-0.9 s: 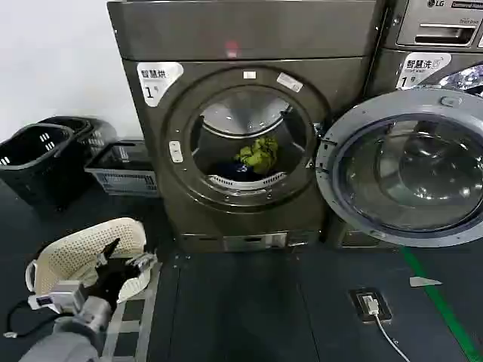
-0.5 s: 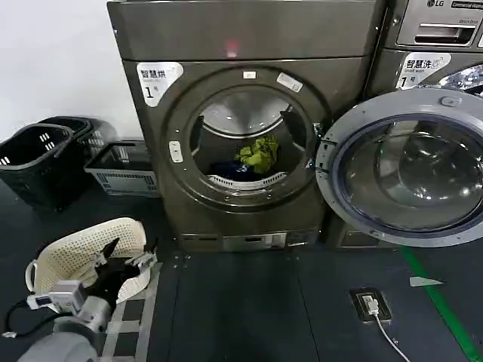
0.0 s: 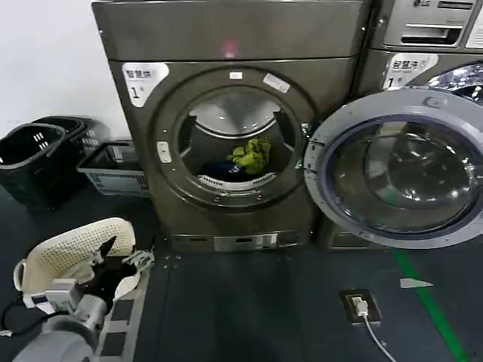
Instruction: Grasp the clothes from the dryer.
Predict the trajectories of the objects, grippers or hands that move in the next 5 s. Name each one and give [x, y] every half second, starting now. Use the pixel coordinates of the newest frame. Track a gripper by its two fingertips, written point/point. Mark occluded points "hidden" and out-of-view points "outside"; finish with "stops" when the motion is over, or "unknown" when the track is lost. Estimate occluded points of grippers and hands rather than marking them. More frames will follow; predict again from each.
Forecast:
dark blue garment: [225, 171] [211, 171] [199, 171] [187, 172] [180, 176] [177, 182] [177, 190] [174, 201] [176, 206] [178, 210] [179, 213]
black two-finger gripper: [116, 236]/[155, 236] [118, 238]/[156, 237] [120, 239]/[159, 238] [121, 239]/[160, 238] [121, 239]/[160, 238] [122, 239]/[160, 238] [123, 235]/[162, 234] [122, 235]/[161, 234] [129, 223]/[167, 223] [137, 211]/[174, 212] [146, 198]/[181, 201]

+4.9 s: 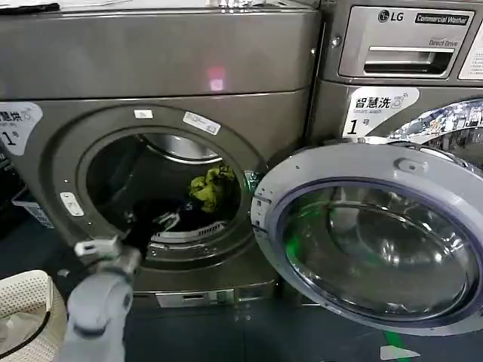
dark blue garment: [179, 213] [179, 213] [179, 213] [179, 213] [179, 213] [179, 213] [180, 214] [185, 210] [192, 194] [195, 178] [183, 182]
black two-finger gripper: [143, 201]/[179, 204] [158, 186]/[190, 189] [169, 176]/[198, 180] [170, 183]/[197, 196] [169, 194]/[189, 211] [174, 206]/[186, 219] [179, 211]/[186, 218] [184, 201]/[189, 205] [185, 178]/[191, 181] [182, 158]/[188, 160] [171, 165]/[177, 166]

